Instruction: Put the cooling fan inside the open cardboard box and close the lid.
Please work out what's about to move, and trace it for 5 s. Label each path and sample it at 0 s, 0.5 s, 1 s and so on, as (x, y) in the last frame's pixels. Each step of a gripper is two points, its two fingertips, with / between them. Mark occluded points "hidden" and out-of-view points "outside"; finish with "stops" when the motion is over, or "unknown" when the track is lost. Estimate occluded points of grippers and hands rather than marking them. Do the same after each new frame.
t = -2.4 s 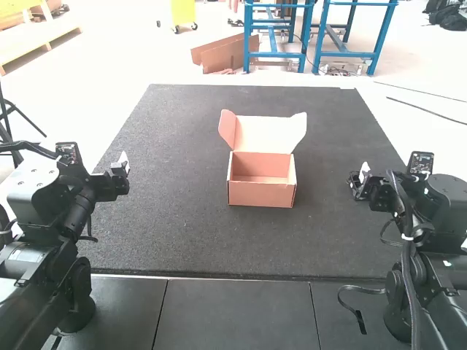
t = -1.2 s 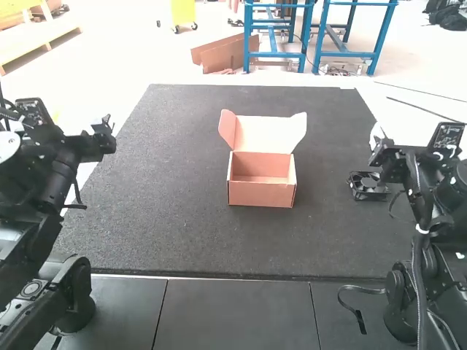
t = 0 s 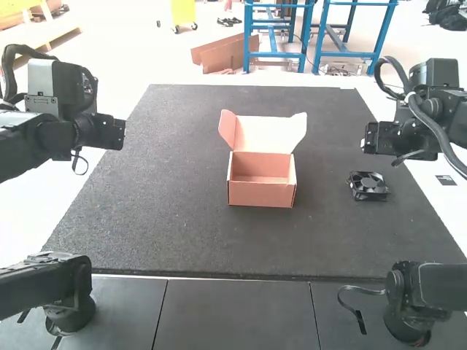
black cooling fan: (369, 186) (369, 186) (369, 186) (369, 186) (369, 186) (369, 186) (376, 187) (371, 187) (336, 163) (301, 139) (281, 147)
robot's left gripper: (79, 125)/(122, 129) (94, 118)/(135, 121) (108, 116)/(146, 115) (108, 116)/(146, 115) (108, 117)/(146, 115) (108, 118)/(146, 116) (108, 119)/(146, 117) (108, 123)/(146, 121) (108, 121)/(146, 121) (107, 116)/(146, 117) (107, 121)/(146, 122)
robot's right gripper: (367, 146)/(405, 148) (384, 164)/(422, 162) (383, 169)/(417, 169) (379, 174)/(410, 175) (383, 175)/(415, 176) (383, 184)/(415, 184) (393, 187)/(393, 187) (389, 188)/(389, 188) (388, 146)/(388, 146) (322, 142)/(322, 142) (280, 159)/(280, 159)

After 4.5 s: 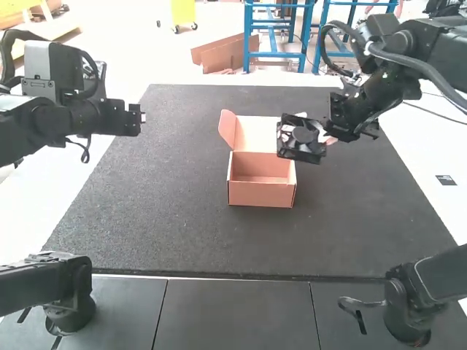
black cooling fan: (301, 139) (281, 147) (262, 155) (257, 163) (264, 182) (265, 186) stops
robot's left gripper: (107, 116)/(146, 117) (107, 121)/(146, 122) (107, 122)/(146, 122) (107, 123)/(146, 123) (107, 118)/(146, 119) (137, 124)/(172, 125) (153, 120)/(186, 120) (167, 115)/(198, 115) (186, 114)/(215, 114) (200, 120)/(228, 119) (201, 121)/(230, 120)
robot's right gripper: (322, 142)/(322, 142) (280, 159)/(280, 159) (272, 161)/(272, 161) (274, 161)/(274, 161) (263, 169)/(284, 169) (283, 112)/(313, 116) (301, 109)/(332, 111) (294, 105)/(324, 106) (286, 110)/(315, 111) (282, 108)/(307, 111) (281, 113)/(304, 116)

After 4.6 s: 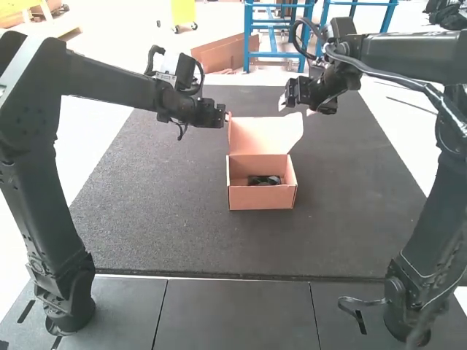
robot's left gripper: (200, 120)/(229, 119) (203, 122)/(231, 121) (204, 122)/(233, 121) (204, 122)/(233, 122) (204, 124)/(232, 123) (207, 126)/(235, 125) (206, 128)/(234, 127) (203, 132)/(232, 132) (207, 138)/(235, 138) (202, 150)/(231, 151) (198, 151)/(227, 152)
robot's right gripper: (281, 108)/(307, 111) (282, 113)/(303, 115) (287, 112)/(299, 113) (292, 113)/(294, 113) (293, 114)/(293, 114) (297, 118)/(297, 118) (299, 124)/(299, 124) (296, 137)/(296, 137) (296, 153)/(296, 153) (296, 170)/(296, 170) (280, 163)/(307, 169)

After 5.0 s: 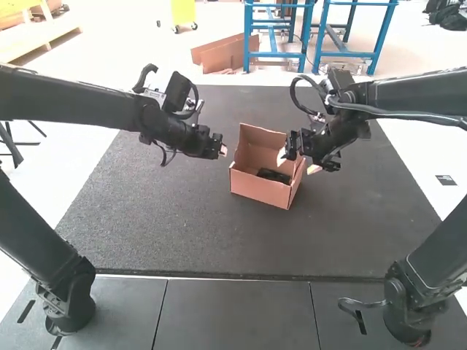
robot's left gripper: (198, 151)/(227, 152) (205, 106)/(236, 107) (235, 99)/(264, 102) (235, 124)/(264, 129) (229, 147)/(258, 153) (231, 155)/(259, 161) (228, 157)/(255, 164) (205, 68)/(238, 74) (161, 62)/(199, 66) (141, 113)/(178, 119) (131, 141)/(168, 147)
robot's right gripper: (280, 163)/(307, 169) (295, 133)/(326, 137) (338, 124)/(373, 125) (338, 127)/(373, 130) (333, 129)/(367, 134) (331, 134)/(364, 140) (332, 129)/(365, 135) (338, 83)/(373, 88) (361, 77)/(404, 75) (367, 126)/(412, 123) (363, 158)/(406, 153)

